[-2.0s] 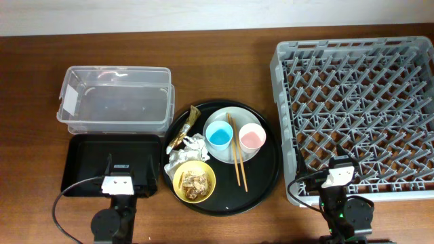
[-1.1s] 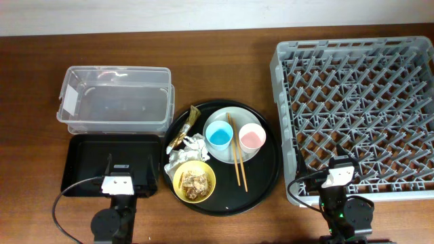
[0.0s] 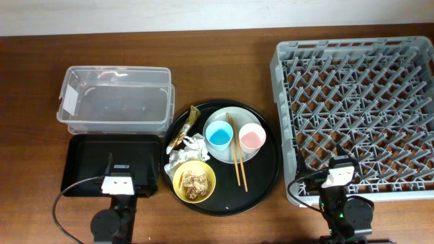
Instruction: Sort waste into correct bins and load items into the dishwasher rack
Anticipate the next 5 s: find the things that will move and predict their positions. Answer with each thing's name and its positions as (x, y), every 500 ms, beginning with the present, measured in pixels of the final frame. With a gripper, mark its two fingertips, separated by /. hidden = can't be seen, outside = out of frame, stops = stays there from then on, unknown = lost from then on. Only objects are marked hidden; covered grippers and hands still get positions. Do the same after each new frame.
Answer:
yellow bowl: (194, 182) (194, 182) (194, 182) (194, 182) (194, 182) (194, 182) (194, 182) (190, 176) (181, 163) (146, 154) (119, 149)
food scraps: (194, 184) (194, 184) (194, 184) (194, 184) (194, 184) (194, 184) (194, 184) (193, 183) hidden (123, 157) (114, 156)
robot's left gripper: (112, 154)/(149, 155) (118, 152)/(157, 160) (144, 135)/(156, 136) (195, 161)/(199, 162) (208, 176)/(215, 177) (209, 180)/(217, 181) (209, 180)/(216, 181) (212, 181)/(213, 181) (206, 174)/(206, 174) (165, 151)/(165, 151) (127, 134)/(127, 134)

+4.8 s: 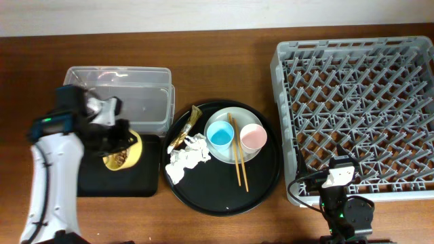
yellow bowl: (122, 149) (114, 148) (104, 143) (101, 141) (110, 141) (139, 151) (179, 167) (210, 180) stops
food scraps: (118, 153) (108, 160) (104, 170) stops
robot's left gripper: (138, 141)/(138, 141) (113, 141)/(113, 141) (98, 141)/(98, 141) (95, 138)/(95, 138) (95, 138)/(95, 138) (162, 135)/(162, 135) (221, 179)/(221, 179) (216, 184)/(222, 186) (201, 158)/(219, 165) (159, 132)/(179, 143) (179, 148)/(193, 157)

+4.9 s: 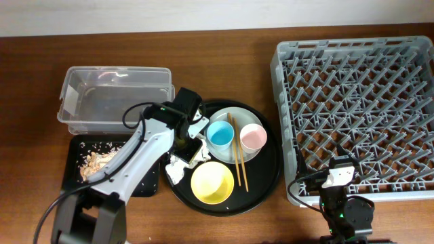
large crumpled white napkin: (185, 162) (185, 162) (184, 161) (182, 160) (162, 134) (151, 117) (146, 107) stops
blue cup: (220, 135) (220, 135) (216, 134) (211, 134) (209, 132) (208, 129) (209, 125) (213, 120) (213, 120) (212, 125) (215, 127)
robot's left gripper: (178, 147)/(192, 156) (181, 151)/(196, 158) (184, 155)/(194, 161) (187, 153)/(187, 153) (168, 121)/(168, 121) (123, 89)/(137, 86) (158, 92)/(158, 92) (184, 144)/(197, 146) (183, 153)/(200, 153) (186, 155)/(197, 154) (186, 148)/(186, 148)

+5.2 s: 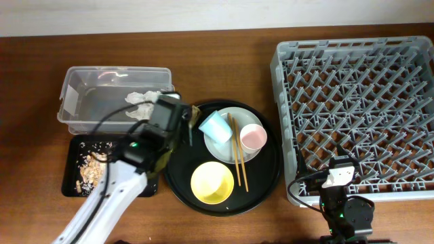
blue cup: (216, 127) (218, 125) (218, 125) (218, 125) (218, 125) (220, 127) (215, 127) (212, 113) (210, 100) (215, 105) (232, 113)
robot's left gripper: (174, 124)/(174, 124) (124, 93)/(142, 87) (146, 94)/(158, 94) (191, 97)/(201, 102) (204, 110)/(216, 117) (211, 121)/(221, 127) (213, 132)/(213, 132) (210, 117)/(210, 117) (197, 107)/(197, 107) (197, 111)/(197, 111) (215, 121)/(215, 121)
robot's right gripper: (300, 151)/(336, 146) (300, 151)/(336, 146) (300, 151)/(336, 146) (300, 151)/(336, 146) (300, 151)/(336, 146) (300, 151)/(336, 146) (300, 151)/(336, 146) (300, 151)/(336, 146) (289, 156)/(322, 142) (279, 145)/(304, 121) (255, 133)/(260, 116)

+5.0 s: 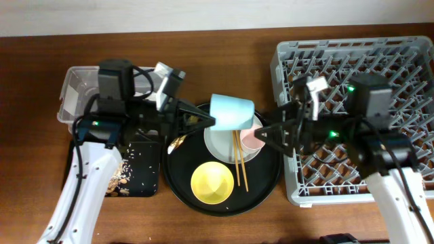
blue cup: (232, 113) (238, 115) (236, 115) (243, 104) (273, 95) (306, 87) (301, 89) (298, 93) stops
pink cup: (252, 137) (252, 137) (252, 137) (252, 137) (252, 137) (252, 137) (252, 137) (252, 137) (252, 137) (252, 137) (238, 113)
robot's left gripper: (215, 121)/(215, 121) (221, 125)/(221, 125) (217, 122)/(217, 122) (207, 101)/(210, 108) (174, 104)/(184, 106) (177, 108)/(189, 111) (176, 109)/(187, 111) (172, 114)/(188, 115) (223, 126)/(242, 128) (240, 137)/(240, 137) (236, 109)/(236, 109)
robot's right gripper: (255, 133)/(260, 116) (242, 131)/(249, 112) (243, 127)/(247, 115) (246, 117)/(254, 108) (303, 97)/(322, 98) (302, 97)/(319, 98) (293, 101)/(325, 102) (275, 121)/(306, 121) (296, 124)/(329, 129) (296, 124)/(330, 129) (292, 113)/(325, 114)

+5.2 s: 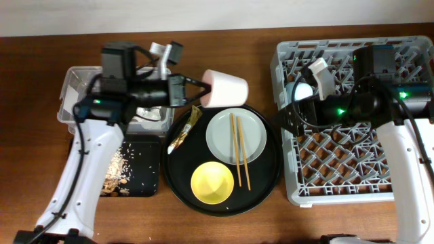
pink cup: (224, 89) (242, 106) (249, 111) (273, 108) (305, 115) (318, 144) (313, 144) (307, 148) stops
gold wrapper: (184, 129) (184, 129) (184, 129) (184, 129) (184, 129) (184, 129) (184, 129) (184, 129) (184, 129) (183, 120) (182, 110)
robot's left gripper: (210, 89)/(210, 89) (237, 106)/(237, 106) (238, 106)/(238, 106) (229, 96)/(236, 99) (201, 105)/(214, 104) (189, 103)/(203, 102) (186, 103)/(201, 103) (177, 103)/(191, 102) (182, 129)/(196, 130) (180, 134)/(189, 135) (187, 125)/(187, 125)
robot's right gripper: (273, 119)/(294, 109) (254, 131)/(259, 110) (252, 129)/(256, 113) (258, 125)/(267, 115) (309, 131)/(330, 131) (308, 146)/(329, 147) (304, 148)/(327, 149) (299, 143)/(336, 145) (300, 134)/(338, 137) (283, 132)/(317, 134) (276, 127)/(305, 129)

